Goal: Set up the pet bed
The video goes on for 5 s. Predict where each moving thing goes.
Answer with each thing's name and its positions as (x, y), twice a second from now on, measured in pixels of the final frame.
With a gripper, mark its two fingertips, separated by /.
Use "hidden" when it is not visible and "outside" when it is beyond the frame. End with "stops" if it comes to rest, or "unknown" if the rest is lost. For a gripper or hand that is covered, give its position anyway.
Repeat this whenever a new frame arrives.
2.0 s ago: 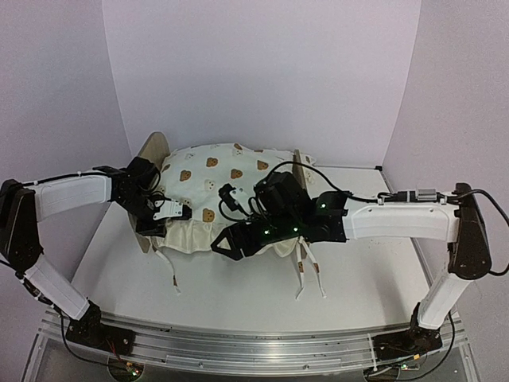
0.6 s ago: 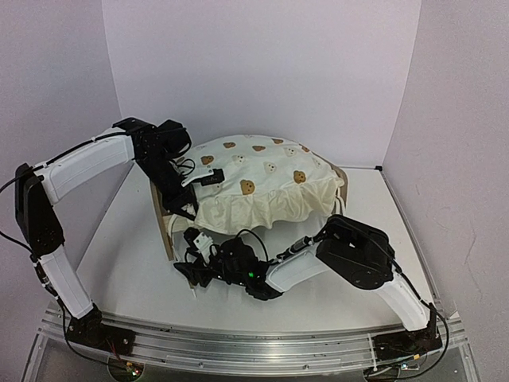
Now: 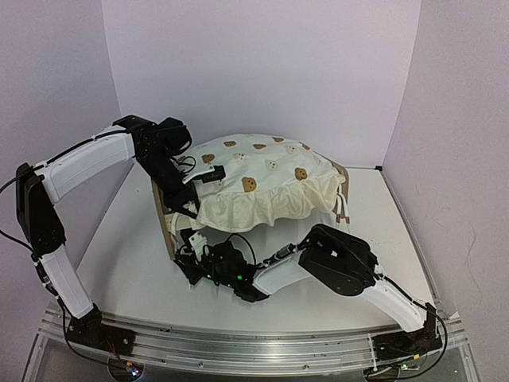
wooden pet bed frame: (247, 197) (245, 201) (241, 203) (239, 205) (239, 205) (239, 205) (239, 205) (240, 206) stops
cream bear-print ruffled cushion: (257, 181) (255, 187) (250, 192) (247, 197) (247, 198) (247, 198) (247, 198) (247, 200) (249, 203) stops
robot's left gripper: (200, 214)/(201, 216) (197, 221)/(198, 224) (196, 234)/(197, 237) (201, 220)/(201, 239) (183, 221)/(177, 248) (187, 274)/(181, 296) (201, 275)/(196, 290) (200, 280)/(200, 280) (199, 273)/(199, 273) (200, 269)/(200, 269) (200, 261)/(200, 261)
robot's right gripper: (174, 256)/(179, 252) (201, 269)/(202, 269) (206, 283)/(206, 283) (207, 291)/(207, 291) (207, 292)/(207, 292) (201, 291)/(201, 291) (201, 291)/(201, 291) (208, 293)/(215, 294) (229, 298)/(243, 294) (227, 319)/(242, 303) (226, 316)/(226, 316)

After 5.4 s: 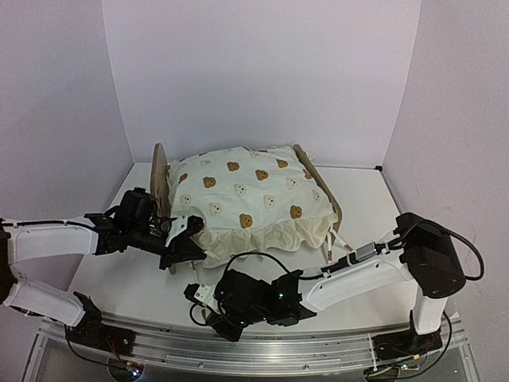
robot's left gripper: (205, 255)/(205, 255) (208, 260)/(208, 265) (189, 238)/(186, 266) (172, 248)/(169, 272) (171, 261)/(168, 276) (168, 269)/(168, 269) (154, 258)/(154, 259) (151, 257)/(152, 257) (154, 255)/(154, 255) (161, 259)/(161, 259) (171, 263)/(171, 263)
robot's right gripper: (208, 322)/(208, 322) (203, 323)/(203, 323) (190, 295)/(190, 295) (176, 279)/(176, 279) (173, 274)/(173, 274) (173, 270)/(173, 270) (172, 258)/(179, 256) (169, 260)/(176, 259) (176, 260)/(176, 260) (171, 259)/(171, 259) (173, 263)/(177, 261)

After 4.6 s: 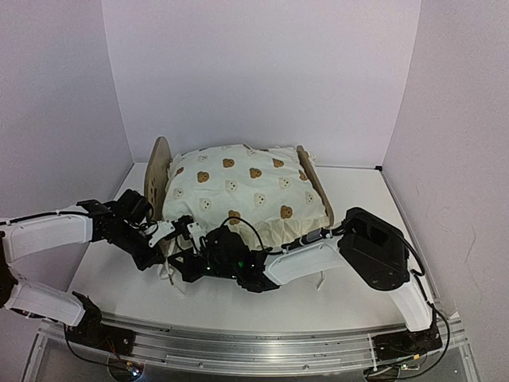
robot's left gripper: (162, 260)/(162, 260) (173, 264)/(173, 264) (178, 264)/(178, 264) (181, 260)/(181, 260) (181, 260)/(181, 260) (181, 260)/(181, 260) (180, 261)/(181, 261) (181, 262)/(181, 262) (182, 260)/(182, 260) (182, 260)/(182, 261) (170, 251)/(170, 273)
robot's right gripper: (170, 260)/(170, 260) (177, 267)/(182, 265) (195, 265)/(203, 264) (185, 253)/(192, 255) (187, 256)/(193, 258) (188, 257)/(195, 259) (198, 272)/(207, 275) (196, 262)/(204, 266) (194, 260)/(199, 263) (193, 261)/(193, 261) (197, 264)/(197, 264)

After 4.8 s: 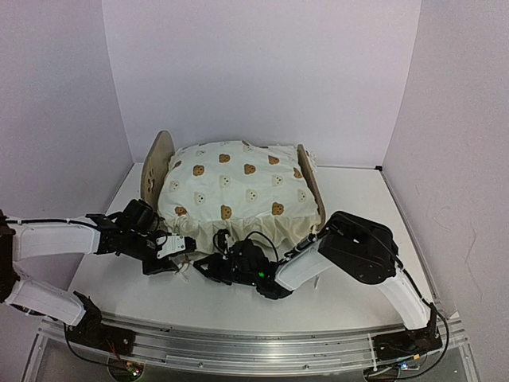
robot's left gripper: (175, 256)/(176, 269) (186, 270)/(181, 289) (188, 274)/(182, 290) (187, 279)/(186, 281) (183, 260)/(183, 260) (163, 195)/(164, 195) (135, 174)/(135, 174) (133, 174)/(133, 174) (131, 174)/(131, 174) (138, 181)/(138, 181) (149, 287)/(149, 287)
robot's right gripper: (197, 264)/(197, 264) (198, 264)/(198, 264) (198, 262)/(199, 262) (199, 264)/(199, 264) (200, 262)/(200, 262) (205, 261)/(205, 261) (209, 274)/(209, 274) (203, 297)/(203, 297) (218, 289)/(218, 289) (219, 284)/(219, 284) (188, 282)/(188, 282)

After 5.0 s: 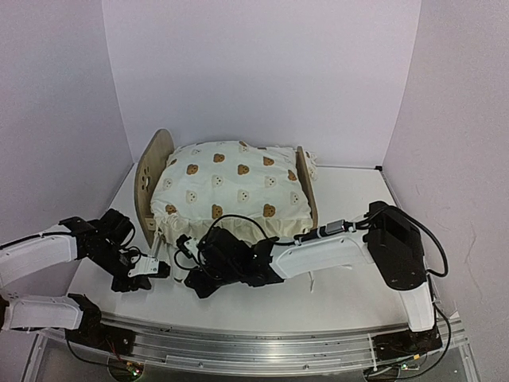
wooden pet bed frame: (224, 201) (224, 201) (224, 201) (224, 201) (225, 204) (199, 224) (196, 227) (196, 227) (221, 226) (226, 227) (226, 228)
cream bear-print ruffled cushion: (231, 196) (231, 196) (231, 196) (231, 196) (231, 200) (201, 224) (197, 227) (198, 228) (220, 221) stops
robot's left gripper: (149, 287)/(149, 287) (148, 294)/(148, 294) (147, 246)/(147, 269) (118, 149)/(145, 161) (119, 156)/(145, 165) (125, 143)/(146, 156) (126, 219)/(132, 235) (117, 248)/(128, 263) (143, 220)/(153, 234) (165, 184)/(175, 199) (130, 167)/(143, 182)
robot's right gripper: (188, 282)/(188, 282) (180, 275)/(180, 275) (221, 214)/(243, 206) (302, 173)/(318, 177) (306, 198)/(312, 199) (263, 255)/(285, 251) (312, 163)/(331, 165) (281, 198)/(295, 200) (302, 231)/(316, 232) (267, 285)/(282, 280) (296, 224)/(311, 222)

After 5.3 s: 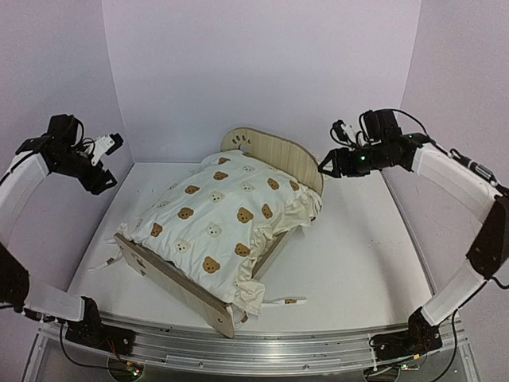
wooden pet bed frame: (226, 228) (225, 227) (235, 223) (246, 220) (246, 220) (245, 219) (244, 217) stops
cream bear-print ruffled cushion: (220, 220) (220, 220) (230, 217) (239, 215) (239, 215) (238, 214) (238, 211) (237, 206) (237, 202) (238, 205) (238, 215)
robot's left gripper: (103, 168)/(116, 184) (113, 250)/(120, 268) (132, 232)/(140, 248) (135, 195)/(147, 208) (137, 148)/(148, 162) (190, 237)/(189, 265) (180, 249)/(180, 258) (177, 242)/(178, 249) (170, 214)/(170, 214) (158, 229)/(158, 229) (167, 228)/(167, 228)
robot's right gripper: (318, 170)/(334, 169) (304, 168)/(313, 167) (322, 184)/(325, 183) (328, 215)/(341, 218) (340, 177)/(358, 178) (269, 248)/(290, 242) (279, 237)/(280, 237) (285, 221)/(285, 221) (287, 207)/(287, 207) (287, 215)/(287, 215) (277, 222)/(290, 220)

